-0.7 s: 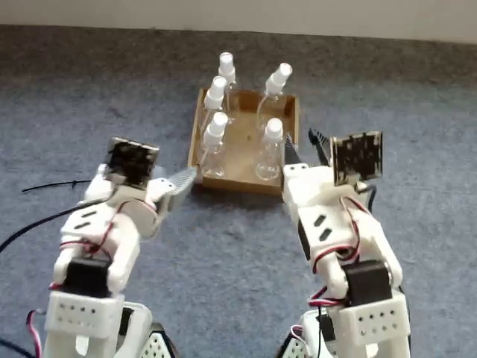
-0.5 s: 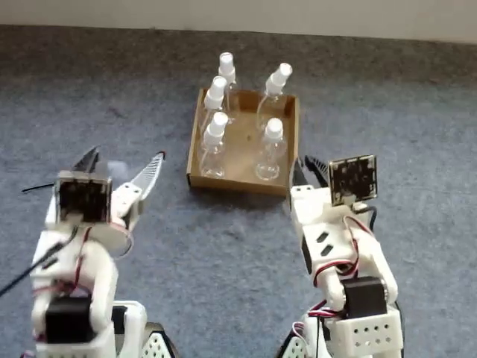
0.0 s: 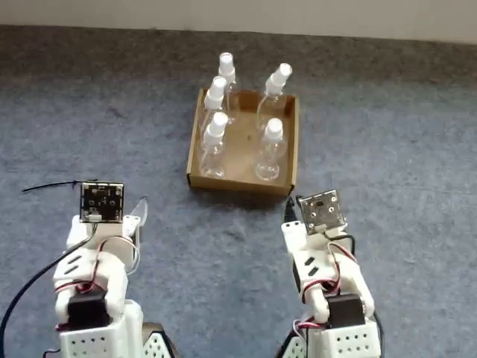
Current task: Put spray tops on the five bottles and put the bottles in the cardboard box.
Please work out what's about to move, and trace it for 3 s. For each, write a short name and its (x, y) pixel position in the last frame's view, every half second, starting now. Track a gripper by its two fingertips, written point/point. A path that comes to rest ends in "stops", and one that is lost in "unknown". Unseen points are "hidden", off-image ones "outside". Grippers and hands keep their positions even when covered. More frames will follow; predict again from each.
left gripper: (98, 195)/(145, 198) (97, 236)/(119, 236) (97, 250)/(112, 250) stops
right gripper: (290, 197)/(297, 196) (298, 235)/(305, 233) (300, 249)/(307, 247) stops

